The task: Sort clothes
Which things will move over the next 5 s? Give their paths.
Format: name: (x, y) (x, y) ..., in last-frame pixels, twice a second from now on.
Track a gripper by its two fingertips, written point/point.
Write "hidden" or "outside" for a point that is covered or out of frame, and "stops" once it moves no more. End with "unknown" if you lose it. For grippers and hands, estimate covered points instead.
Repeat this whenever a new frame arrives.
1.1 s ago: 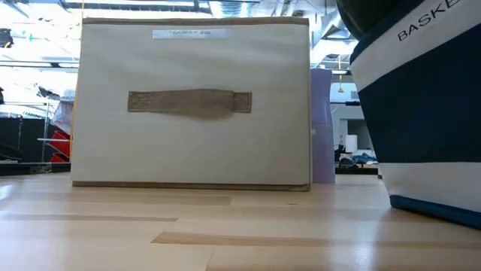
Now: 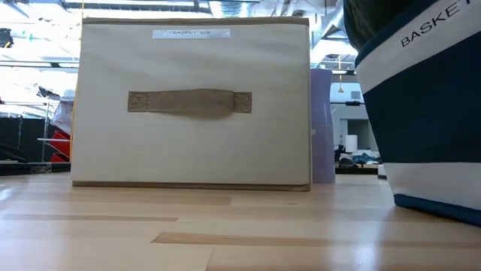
navy and white striped basket: (434, 111) (434, 111) (450, 110) (449, 110) (445, 110) stops
dark jeans: (376, 17) (376, 17) (402, 14) stops
robot's left gripper: outside outside outside outside outside outside outside outside outside (156, 27)/(156, 27) (144, 46)/(144, 46)
robot's right gripper: outside outside outside outside outside outside outside outside outside (351, 1)/(351, 1) (367, 29)/(367, 29)

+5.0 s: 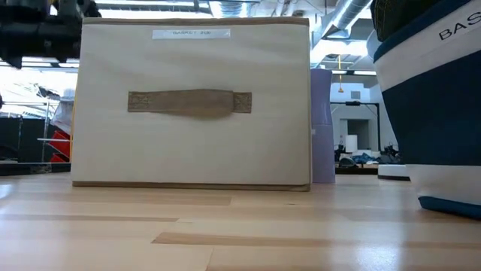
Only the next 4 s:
robot's left gripper: (145, 44)/(145, 44) (136, 63)/(136, 63) (132, 68)/(132, 68) (133, 77)/(133, 77) stops
robot's right gripper: (367, 26)/(367, 26) (374, 50)/(374, 50) (373, 63)/(373, 63) (373, 71)/(373, 71) stops

